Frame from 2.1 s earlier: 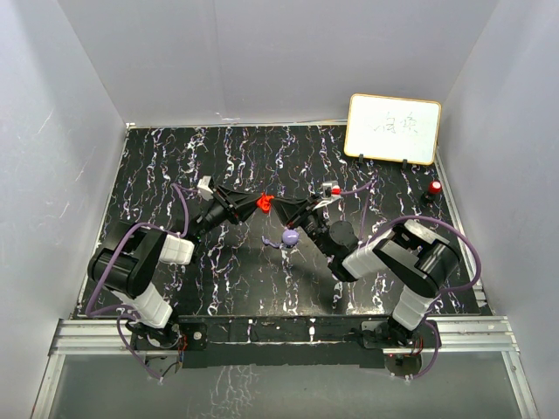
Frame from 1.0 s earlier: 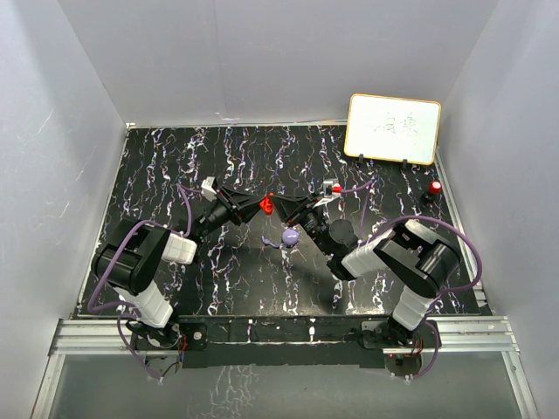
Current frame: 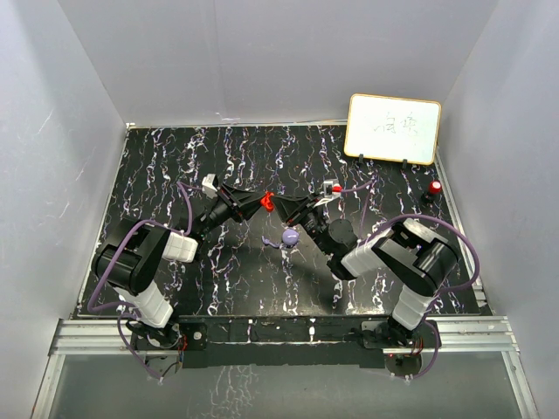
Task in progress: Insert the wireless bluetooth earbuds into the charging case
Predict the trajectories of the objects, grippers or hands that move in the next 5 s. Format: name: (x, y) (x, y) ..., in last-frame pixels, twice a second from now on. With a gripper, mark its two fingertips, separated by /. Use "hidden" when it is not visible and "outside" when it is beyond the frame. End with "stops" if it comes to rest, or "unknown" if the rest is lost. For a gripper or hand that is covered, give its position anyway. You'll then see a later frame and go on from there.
red earbud: (271, 195) (272, 195) (272, 193) (272, 192) (272, 192) (273, 191) (273, 191) (273, 191) (271, 198) (269, 215) (274, 233)

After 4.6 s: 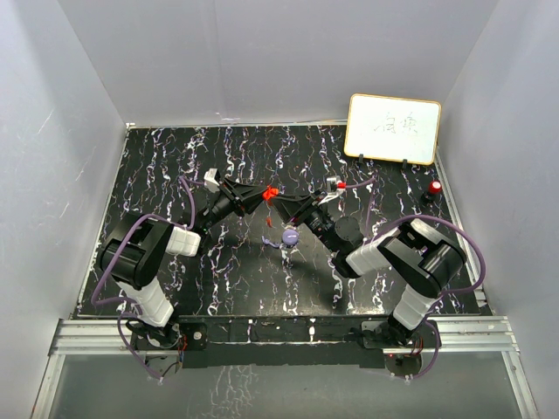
red charging case: (270, 194) (270, 194) (251, 200) (244, 199) (240, 197) (235, 197) stops
red earbud: (269, 222) (276, 238) (277, 241) (277, 241) hidden hidden hidden hidden hidden hidden (272, 241)
purple earbud: (274, 245) (283, 251) stops
robot's left gripper: (268, 192)/(267, 187) (268, 192)/(267, 187) (249, 198)/(248, 193) (241, 195)/(241, 191) (236, 193)/(235, 189) (233, 193)/(232, 189) stops
robot's right gripper: (271, 197)/(276, 195) (271, 197)/(276, 195) (275, 195)/(282, 192) (265, 205)/(276, 198) (265, 236)/(274, 226) (266, 248)/(274, 235) (269, 248)/(276, 235) (271, 246)/(277, 236) (273, 243)/(276, 238) (271, 241)/(273, 237) (261, 216)/(267, 210)

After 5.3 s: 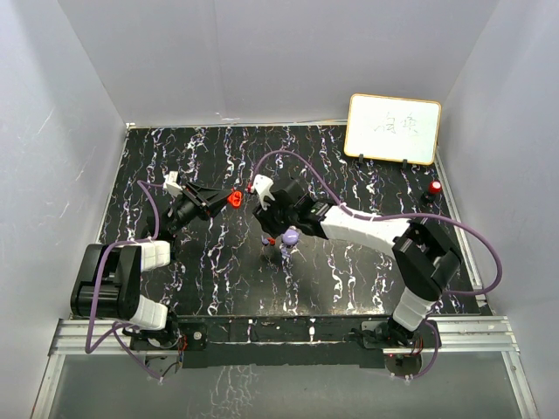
red earbud: (272, 241) hidden hidden hidden hidden hidden hidden (278, 216) hidden hidden (278, 216)
robot's right gripper: (263, 229)/(270, 221) (265, 240)/(273, 232) (268, 243)/(277, 236) (271, 242)/(279, 235) (273, 233)/(282, 226) (276, 221)/(286, 214) (278, 216)/(288, 209) (278, 217)/(289, 211) (278, 219)/(289, 215) stops

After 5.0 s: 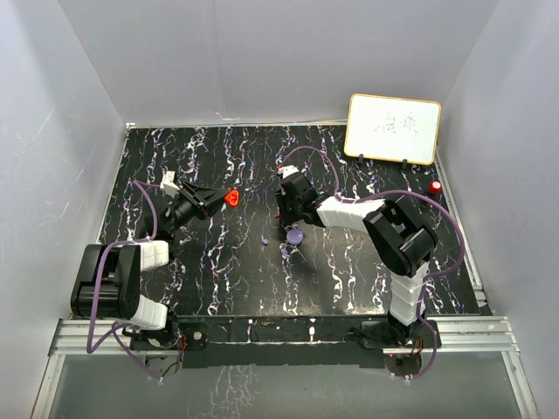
red charging case: (231, 198) (231, 198) (231, 198) (232, 198) (235, 197) (249, 195) (256, 203) hidden (259, 202) stops
red earbud: (278, 216) (278, 216) (278, 216) (279, 212) (286, 195) hidden hidden hidden hidden hidden hidden
robot's left gripper: (228, 194)/(228, 190) (228, 194)/(228, 190) (228, 194)/(228, 190) (228, 194)/(228, 190) (231, 193)/(231, 189) (247, 191)/(248, 187) (254, 198)/(255, 194) stops
robot's right gripper: (281, 217)/(286, 215) (281, 216)/(287, 215) (281, 215)/(286, 213) (283, 214)/(287, 213) (287, 191)/(291, 189) (275, 194)/(279, 191) (276, 192)/(280, 187) (272, 199)/(275, 194) (266, 203)/(269, 199) stops

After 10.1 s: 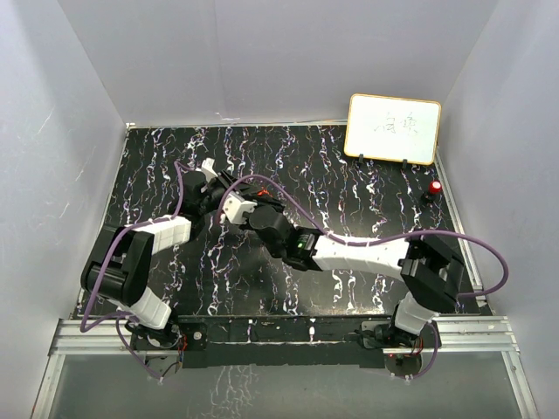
robot's right gripper: (257, 204)/(262, 194) (272, 185)/(290, 172) (291, 179)/(311, 170) (287, 183)/(307, 175) (282, 188)/(302, 181) (279, 192)/(298, 184) (277, 192)/(295, 184) (276, 193)/(294, 185) (273, 195)/(291, 187) (273, 195)/(291, 187) (281, 196)/(301, 190)

